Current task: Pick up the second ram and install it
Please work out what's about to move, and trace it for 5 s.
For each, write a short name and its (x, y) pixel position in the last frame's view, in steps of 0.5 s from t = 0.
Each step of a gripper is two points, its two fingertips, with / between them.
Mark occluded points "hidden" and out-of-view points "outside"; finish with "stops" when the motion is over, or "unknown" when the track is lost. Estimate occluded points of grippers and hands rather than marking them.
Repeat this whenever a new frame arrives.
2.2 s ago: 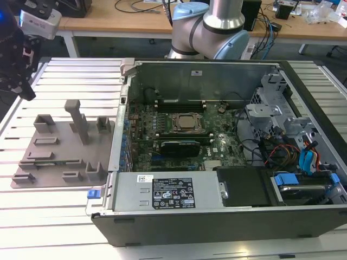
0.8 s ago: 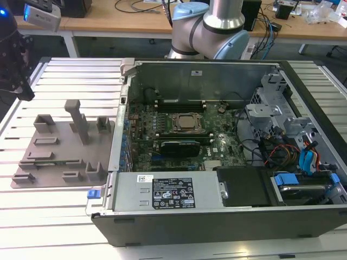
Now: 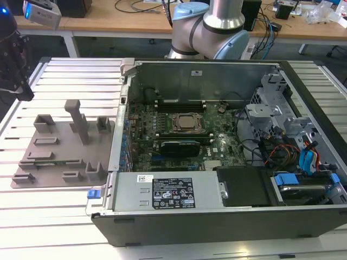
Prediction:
black robot gripper: (25, 101)/(29, 97) (25, 101)/(29, 97) (24, 101)/(28, 97) (24, 103)/(28, 97) (24, 105)/(28, 98) (25, 109)/(29, 101) (26, 110)/(30, 103) (27, 111)/(30, 103) (27, 112)/(31, 105) (28, 114)/(31, 107) (29, 118)/(33, 111)

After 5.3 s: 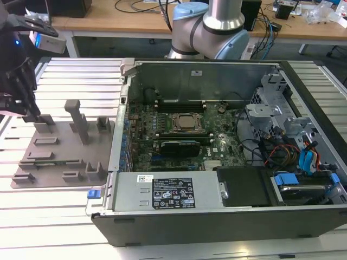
black robot gripper: (30, 122)/(34, 114) (33, 127)/(37, 119) (38, 133)/(41, 126) (41, 138)/(44, 131) (44, 143)/(47, 135) (47, 148)/(50, 140) (49, 152)/(52, 144) (50, 157)/(53, 149) (52, 162)/(54, 154) (52, 162)/(53, 156) (52, 163)/(53, 158)

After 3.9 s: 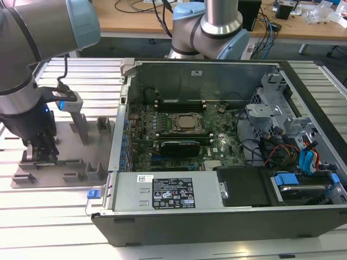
green RAM stick: (51, 163) (51, 163) (51, 163) (51, 163) (50, 163) (50, 162) (48, 160) (44, 154) (41, 150) (39, 145) (36, 141)
black robot gripper: (51, 161)/(54, 154) (52, 162)/(53, 156) (52, 163)/(53, 157) (52, 163)/(53, 159) (52, 164)/(53, 161) (51, 163)/(52, 160) (49, 161)/(50, 158) (46, 155)/(47, 152) (43, 150)/(44, 147) (40, 146)/(41, 143) (37, 141)/(38, 139)

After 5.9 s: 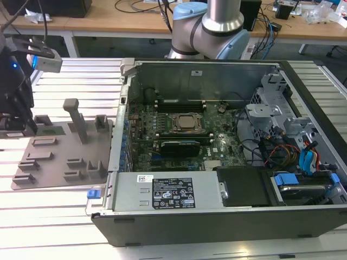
green RAM stick: (30, 132) (25, 125) (21, 118) (17, 111) (16, 106) (15, 101) (14, 96) (21, 93) (38, 93) (55, 93) (73, 93)
black robot gripper: (30, 132)/(31, 129) (25, 125)/(26, 122) (20, 117)/(21, 115) (16, 111)/(17, 108) (15, 106)/(16, 103) (15, 101)/(16, 98) (14, 96)/(15, 93) (21, 93)/(22, 90) (39, 93)/(40, 90) (57, 93)/(58, 90) (75, 94)/(76, 90)

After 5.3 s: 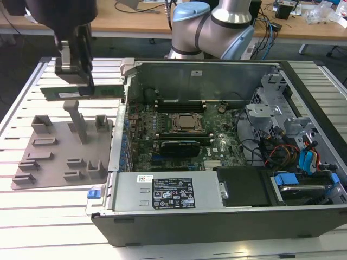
green RAM stick: (83, 93) (98, 93) (112, 93) (127, 93) (139, 93) (154, 93) (166, 92) (176, 90) (184, 92) (193, 94) (198, 95)
black robot gripper: (86, 94)/(87, 90) (101, 94)/(101, 90) (115, 94)/(116, 90) (130, 94)/(131, 90) (143, 94)/(143, 90) (159, 94)/(159, 90) (170, 93)/(170, 90) (181, 92)/(181, 88) (189, 93)/(190, 90) (198, 95)/(198, 92) (203, 96)/(204, 93)

